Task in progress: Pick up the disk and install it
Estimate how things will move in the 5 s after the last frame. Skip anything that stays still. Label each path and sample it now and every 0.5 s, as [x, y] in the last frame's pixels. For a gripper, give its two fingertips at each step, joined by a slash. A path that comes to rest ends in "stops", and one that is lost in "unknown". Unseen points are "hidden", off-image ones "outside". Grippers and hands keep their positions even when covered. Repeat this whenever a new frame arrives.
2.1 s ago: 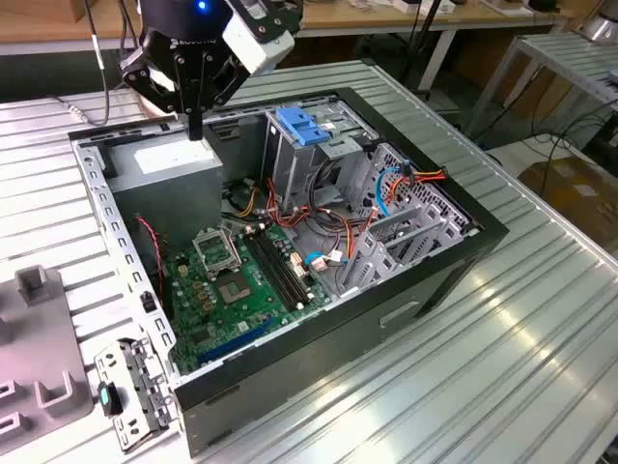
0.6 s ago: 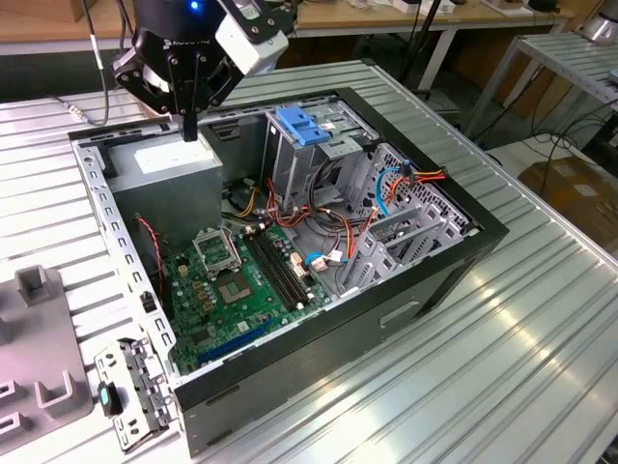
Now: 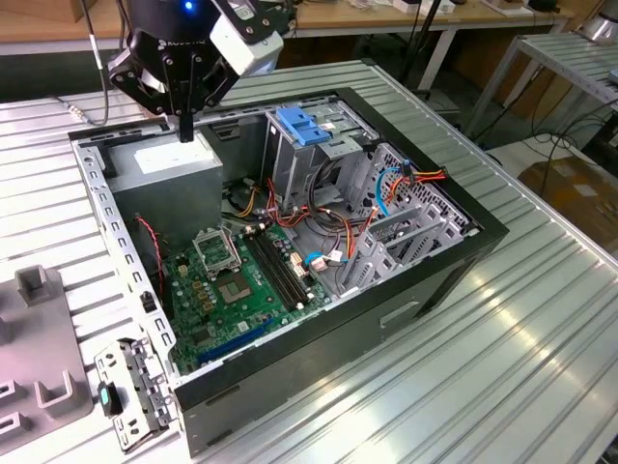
gripper: [188, 140]/[187, 140] [185, 141]/[184, 141] [183, 141]/[182, 141] [181, 142]/[180, 142] [179, 142]/[178, 143] [176, 143]/[175, 143] [173, 144]/[172, 144] [171, 144]/[171, 145] [170, 145]/[169, 145] stops

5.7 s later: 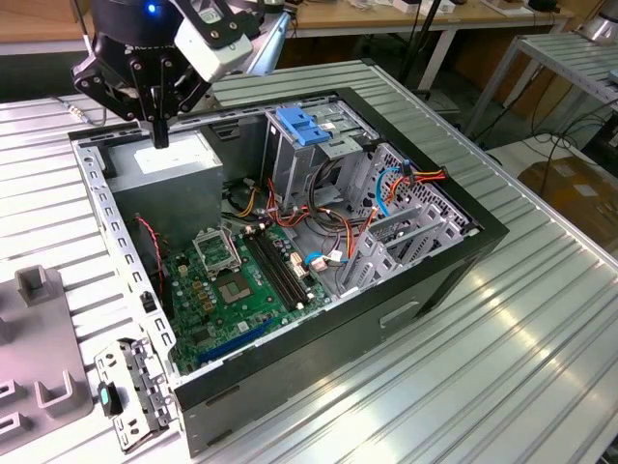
gripper: [163, 147]/[163, 147] [159, 148]/[159, 148] [156, 148]/[156, 148] [154, 149]/[153, 149] [152, 150]/[151, 150] [150, 150]/[149, 150] [148, 151]/[147, 151] [145, 152]/[145, 152] stops

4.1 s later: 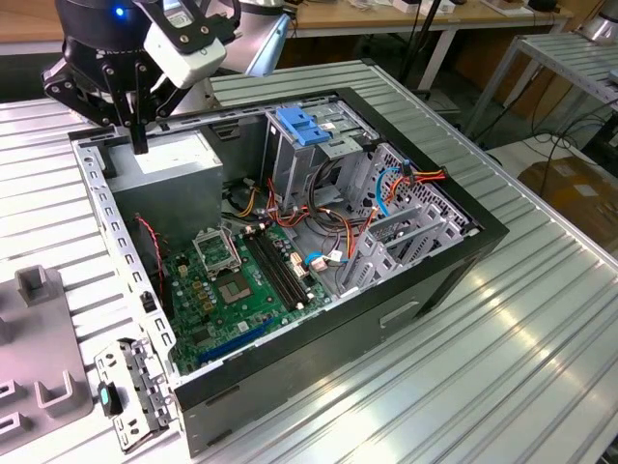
gripper: [143, 152]/[142, 153] [142, 153]/[141, 153] [141, 153]/[140, 153] [139, 154]/[138, 154] [137, 155]/[137, 155] [136, 155]/[135, 155] [135, 155]/[134, 156] [133, 156]/[132, 156] stops

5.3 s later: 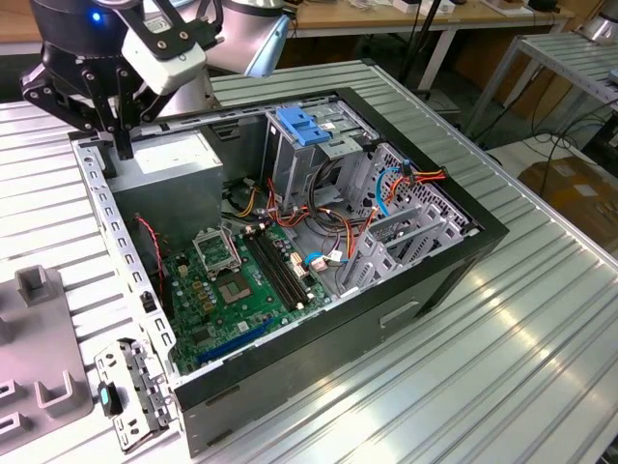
gripper: [128, 158]/[127, 158] [126, 159]/[125, 159] [122, 160]/[121, 160] [120, 160]/[119, 161] [117, 161]/[116, 161] [114, 162]/[113, 162] [111, 163]/[110, 163] [108, 164]/[108, 164] [105, 165]/[105, 165] [102, 166]/[101, 166] [99, 166]/[98, 166]

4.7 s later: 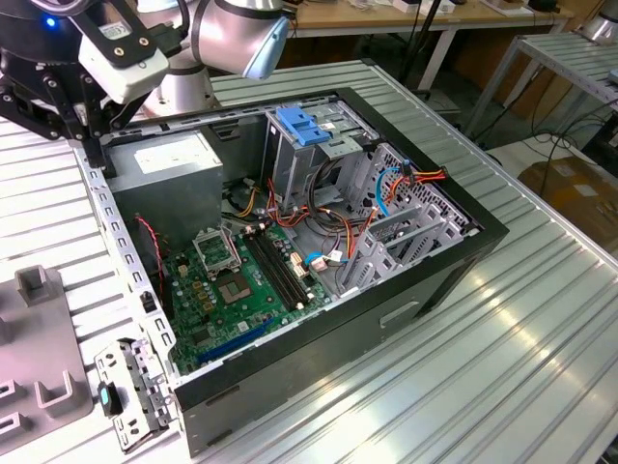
gripper: [101, 166]/[100, 166] [98, 167]/[97, 167] [96, 167]/[95, 167] [93, 168]/[92, 168] [89, 169]/[89, 169] [87, 170]/[86, 170] [84, 171]/[83, 171] [81, 171]/[80, 172] [78, 172]/[77, 172] [74, 173]/[73, 174] [71, 174]/[70, 174]

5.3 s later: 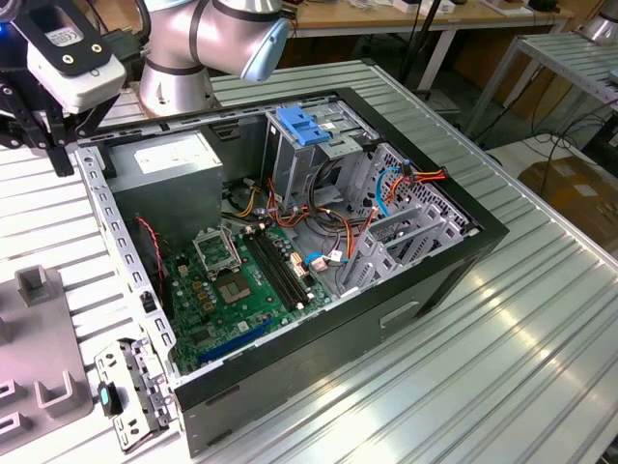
gripper: [69, 175]/[68, 175] [65, 176]/[64, 176] [50, 178]/[49, 179] [35, 181]/[34, 182] [21, 185]/[20, 185] [5, 189]/[4, 189] outside outside outside stops

